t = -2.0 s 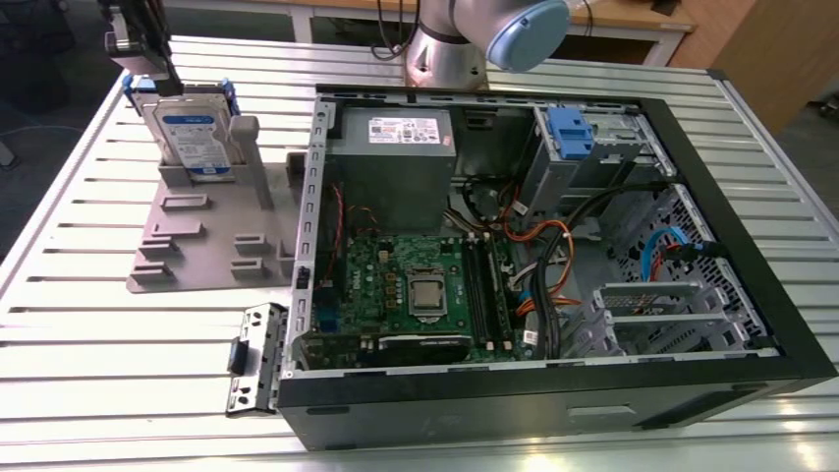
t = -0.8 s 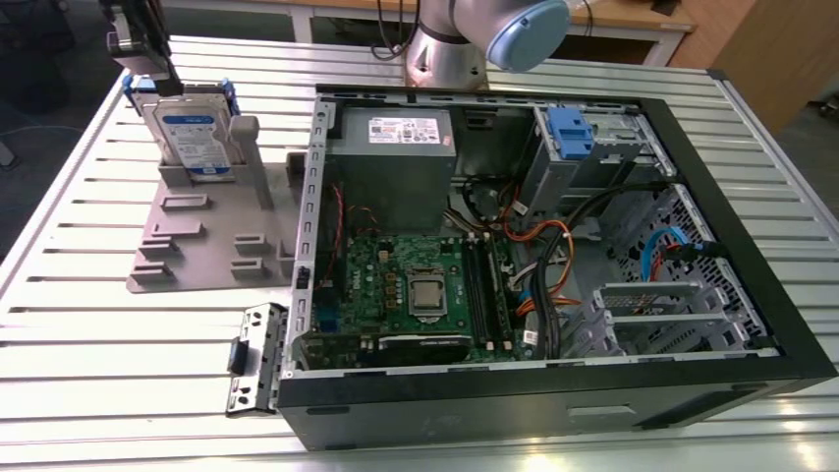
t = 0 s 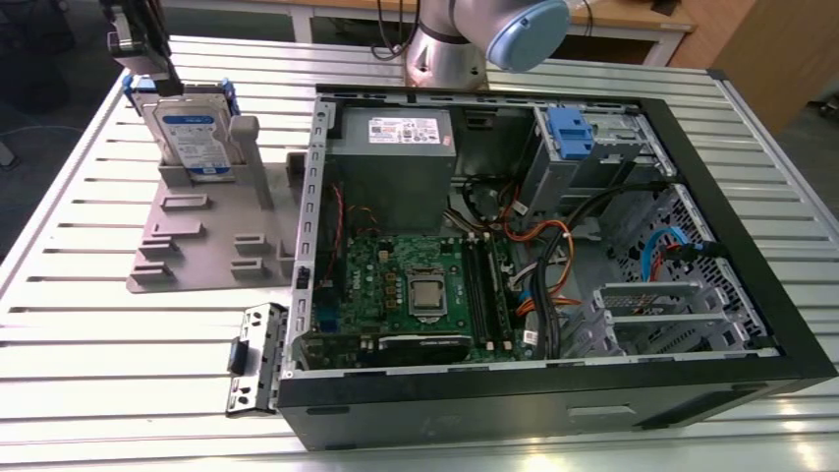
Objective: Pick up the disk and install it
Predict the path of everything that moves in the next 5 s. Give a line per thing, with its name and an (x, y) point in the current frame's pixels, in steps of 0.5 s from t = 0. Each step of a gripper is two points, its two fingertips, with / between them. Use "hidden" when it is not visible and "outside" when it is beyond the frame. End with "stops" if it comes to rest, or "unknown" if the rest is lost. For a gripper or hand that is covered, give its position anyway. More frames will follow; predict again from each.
gripper: (172, 92)/(172, 93) (173, 88)/(172, 97) (172, 81)/(171, 103) (172, 76)/(170, 105) (174, 77)/(170, 106) (172, 75)/(167, 104) (173, 72)/(168, 100) (177, 73)/(171, 101) (181, 70)/(176, 96) (180, 73)/(175, 99) (179, 79)/(174, 106)

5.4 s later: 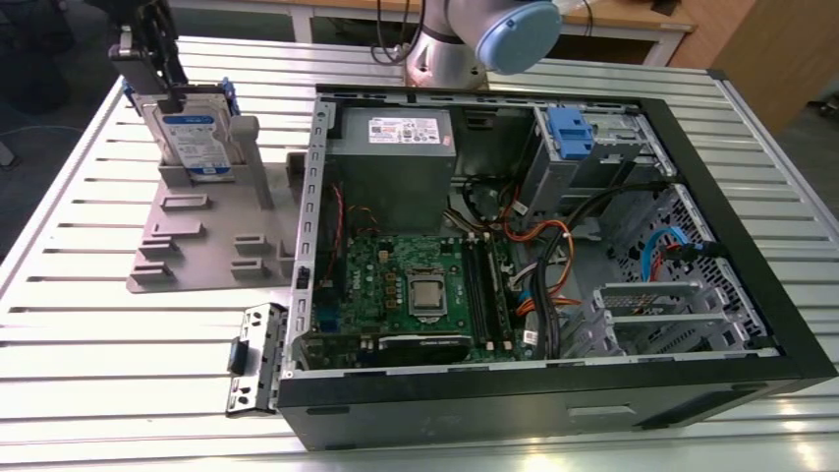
gripper: (179, 84)/(174, 111) (179, 92)/(174, 119) (181, 101)/(177, 127) stops

